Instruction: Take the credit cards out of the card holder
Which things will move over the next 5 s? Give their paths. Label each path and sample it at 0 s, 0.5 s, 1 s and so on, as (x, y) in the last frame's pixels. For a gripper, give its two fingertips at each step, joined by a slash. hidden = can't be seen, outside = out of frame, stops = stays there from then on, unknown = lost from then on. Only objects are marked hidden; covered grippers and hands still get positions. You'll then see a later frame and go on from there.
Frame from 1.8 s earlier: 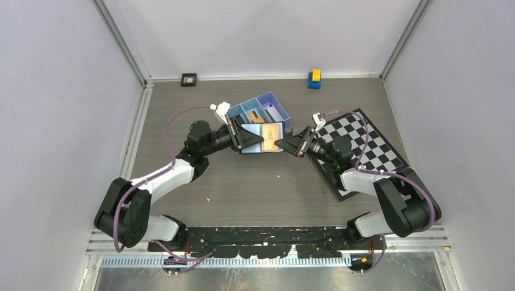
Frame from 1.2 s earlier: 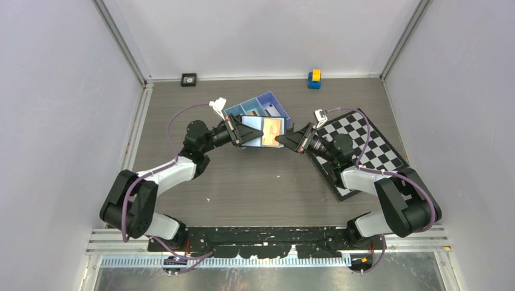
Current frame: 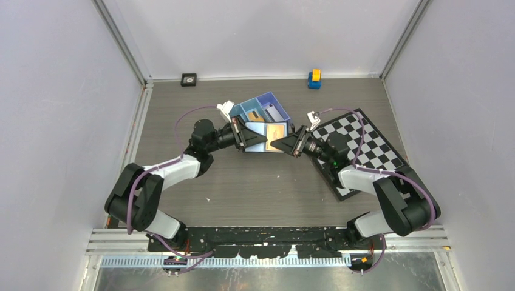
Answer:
black card holder with blue lining: (266, 137) (267, 139) (266, 140) (265, 141) (267, 141) (270, 142) (268, 142) (267, 142) (270, 140) (284, 135) (298, 133)
orange credit card: (275, 137) (275, 139) (274, 140) (273, 141) (273, 141) (271, 141) (270, 141) (270, 141) (270, 139) (266, 136) (261, 128)
robot's left gripper: (267, 139)/(268, 139) (260, 139)/(261, 139) (261, 144)/(264, 143) (266, 145)/(268, 144) (263, 144)/(263, 144) (258, 145)/(258, 145) (260, 141)/(262, 140) (266, 144)/(266, 144) (265, 142)/(265, 142) (262, 140)/(262, 140) (257, 129)/(258, 129)
robot's right gripper: (271, 143)/(271, 144) (272, 144)/(272, 144) (271, 146)/(271, 147) (269, 147)/(270, 147) (268, 148)/(269, 149) (272, 148)/(273, 149) (271, 147)/(272, 148) (270, 146)/(271, 147) (276, 144)/(276, 145) (288, 140)/(289, 140) (300, 138)/(301, 139)

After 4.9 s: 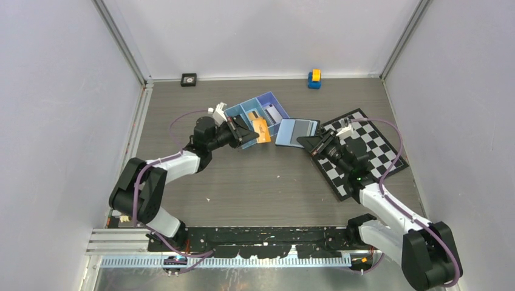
black card holder with blue lining: (297, 133) (303, 133) (300, 133) (289, 134) (276, 132) (271, 134) (268, 138) (266, 141) (266, 143) (268, 145) (270, 149)
orange credit card: (262, 130) (258, 118) stops
robot's left gripper: (258, 134)/(258, 134) (255, 120)/(255, 120) (250, 117)/(255, 112) (252, 130)/(264, 127) (258, 142)/(266, 140) (262, 142)/(262, 142) (258, 145)/(258, 145) (259, 147)/(260, 147) (263, 149)/(263, 149) (266, 151)/(266, 151) (270, 155)/(271, 155)
robot's right gripper: (299, 139)/(300, 139) (303, 139)/(304, 140) (304, 140)/(305, 141) (291, 140)/(292, 141) (281, 138)/(280, 138) (280, 142)/(281, 143) (284, 146)/(285, 146) (279, 147)/(280, 147) (276, 150)/(277, 150) stops

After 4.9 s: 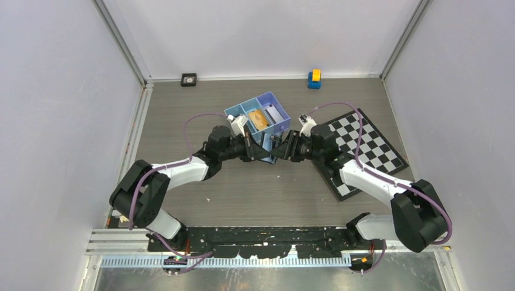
black card holder with blue lining: (270, 148) (272, 151) (274, 158) stops
robot's left gripper: (270, 154)/(270, 154) (272, 157)/(272, 157) (270, 167)/(277, 165) (247, 165)/(253, 164) (241, 162)/(244, 161) (242, 160)/(244, 159) (235, 160)/(242, 157) (211, 143)/(231, 147) (196, 146)/(219, 148) (194, 144)/(217, 146) (181, 154)/(203, 154)
robot's right gripper: (272, 152)/(278, 153) (279, 155)/(281, 155) (282, 160)/(284, 160) (278, 163)/(282, 161) (258, 176)/(271, 170) (273, 157)/(273, 156) (278, 152)/(290, 149) (318, 136)/(343, 137) (336, 145)/(359, 149) (345, 137)/(366, 145) (345, 137)/(365, 145)

